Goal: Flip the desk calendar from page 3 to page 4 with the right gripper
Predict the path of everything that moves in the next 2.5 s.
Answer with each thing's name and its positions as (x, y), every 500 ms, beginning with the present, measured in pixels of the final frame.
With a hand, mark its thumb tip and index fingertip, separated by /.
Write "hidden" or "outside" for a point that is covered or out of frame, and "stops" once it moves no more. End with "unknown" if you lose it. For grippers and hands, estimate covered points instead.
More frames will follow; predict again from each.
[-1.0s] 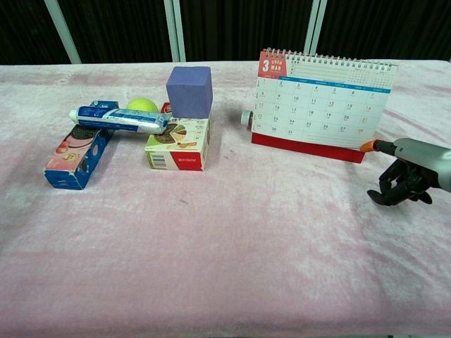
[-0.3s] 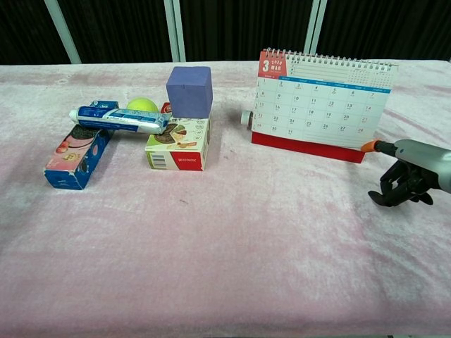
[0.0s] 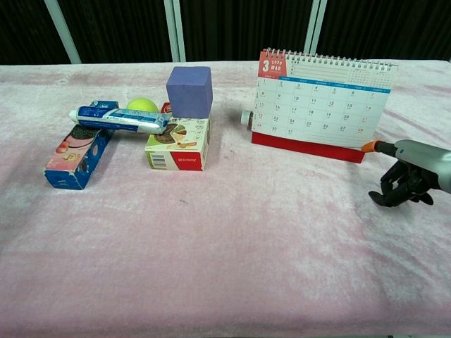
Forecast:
March calendar page: (321, 100) (320, 101) (321, 57) (332, 26) hidden hidden
right robot hand: (362, 149)/(369, 193) (354, 147)/(363, 182) (331, 120)/(342, 137) (340, 25)/(350, 83) (350, 22)/(361, 88) (356, 23)/(368, 89)

